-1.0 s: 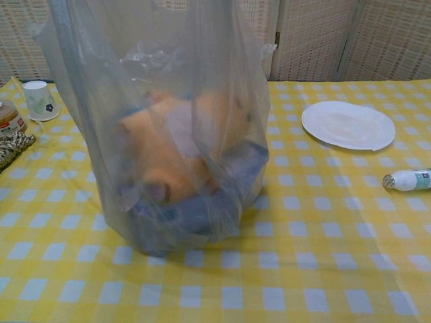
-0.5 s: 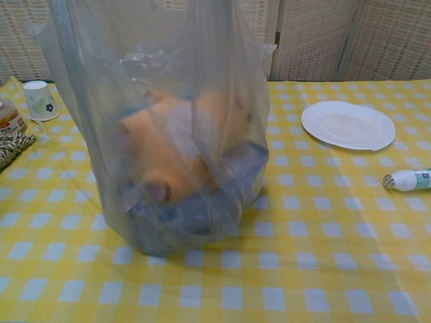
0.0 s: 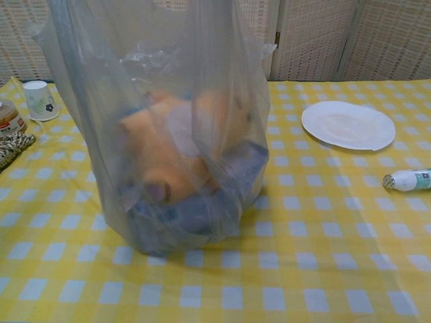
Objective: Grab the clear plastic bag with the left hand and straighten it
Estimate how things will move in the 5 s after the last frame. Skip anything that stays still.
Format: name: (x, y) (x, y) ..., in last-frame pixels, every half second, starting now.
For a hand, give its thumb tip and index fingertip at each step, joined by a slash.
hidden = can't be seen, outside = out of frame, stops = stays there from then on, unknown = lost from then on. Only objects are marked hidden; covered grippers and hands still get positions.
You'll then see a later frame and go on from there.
clear plastic bag with plush toy and blue pack: (166, 121) (166, 121) (166, 121) (167, 122) (169, 126) (177, 133) (181, 138) (183, 139) (182, 134) (177, 126) (172, 113)
left black robot hand: outside (0, 0)/(42, 0) (0, 0)/(67, 0) (0, 0)/(116, 0) (37, 0)/(165, 0) (96, 35)/(214, 4) (132, 59)/(249, 11) (161, 50)/(272, 13) (180, 13)/(275, 0) (169, 4)/(266, 0) outside

